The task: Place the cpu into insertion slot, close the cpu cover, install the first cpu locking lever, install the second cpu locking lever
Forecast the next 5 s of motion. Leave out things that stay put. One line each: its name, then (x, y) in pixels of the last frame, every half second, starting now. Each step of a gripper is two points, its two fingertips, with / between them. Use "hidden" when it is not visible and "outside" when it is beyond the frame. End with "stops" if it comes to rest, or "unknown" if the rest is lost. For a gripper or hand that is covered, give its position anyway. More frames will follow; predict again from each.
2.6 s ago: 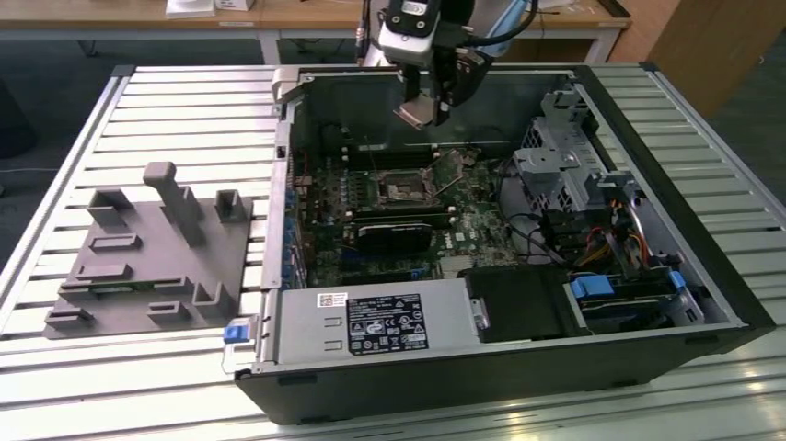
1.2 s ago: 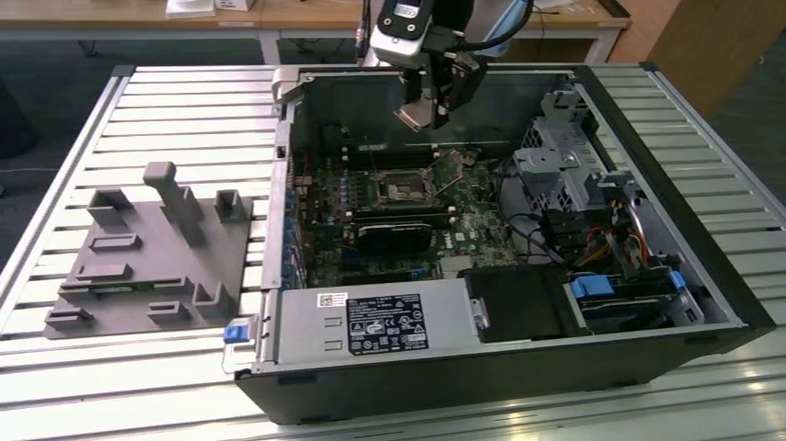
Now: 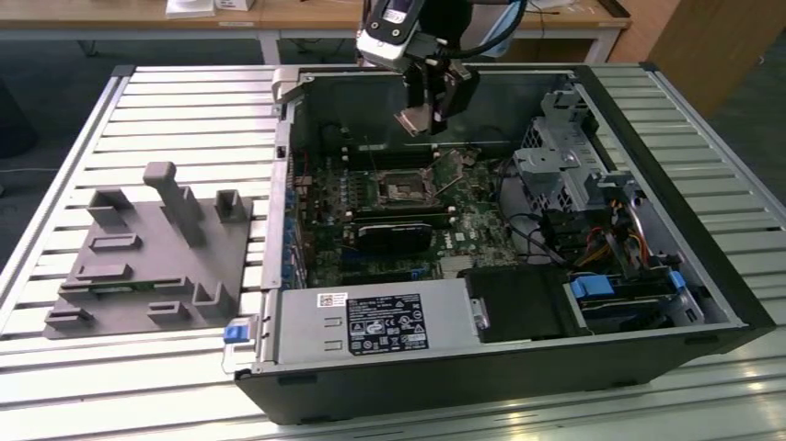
silver CPU chip: (419, 119) (419, 121) (419, 123) (418, 124) (418, 126) (418, 128) (417, 130) (415, 134) stops
gripper: (434, 141)/(415, 119) (433, 144)/(416, 121) (432, 146)/(417, 123) (431, 147)/(418, 124) (430, 149)/(418, 126) (430, 151)/(418, 127) (428, 154)/(418, 130) (427, 157)/(419, 133) stops

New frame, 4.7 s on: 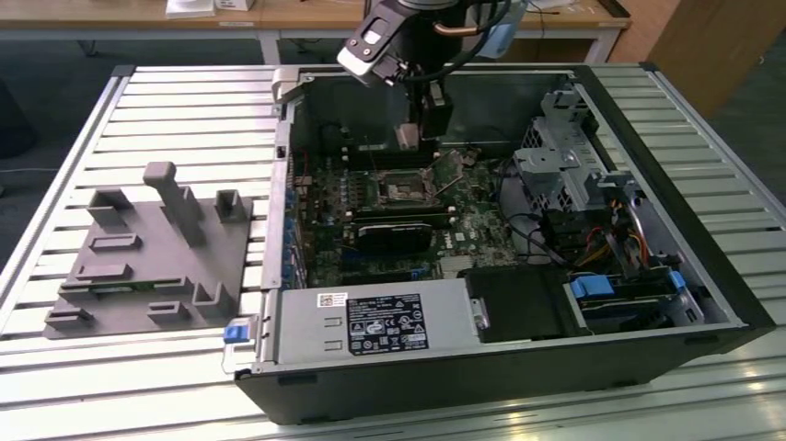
silver CPU chip: (413, 136) (412, 137) (412, 139) (411, 140) (411, 143) (410, 146) (410, 149) (409, 152) (409, 155) stops
gripper: (424, 158)/(417, 135) (423, 160)/(416, 136) (423, 161)/(416, 137) (422, 162)/(415, 139) (421, 164)/(414, 141) (419, 167)/(413, 144) (418, 171)/(412, 149) (417, 176)/(411, 153) (417, 177)/(411, 155) (416, 179)/(411, 157) (415, 183)/(410, 161)

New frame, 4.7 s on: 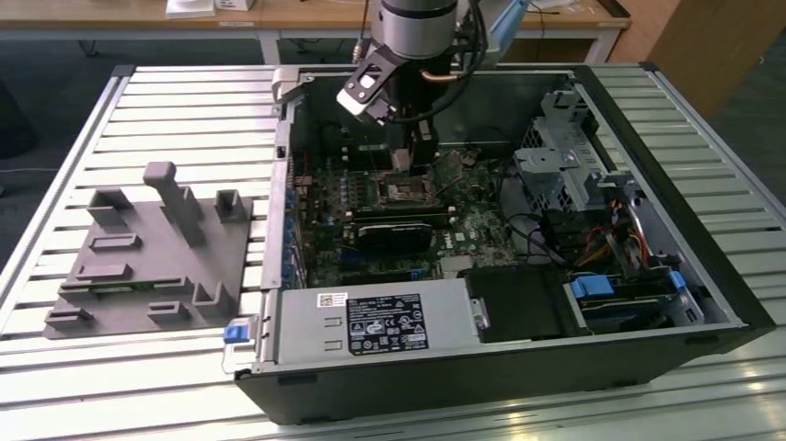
silver CPU chip: (408, 159) (408, 161) (408, 164) (407, 167) (407, 170) (406, 172) (405, 176) (404, 179) stops
gripper: (416, 181)/(410, 159) (415, 183)/(410, 161) (415, 184)/(409, 162) (414, 188)/(409, 167) (413, 191)/(408, 169) (412, 193)/(407, 171) (411, 196)/(406, 174) (410, 199)/(406, 177) stops

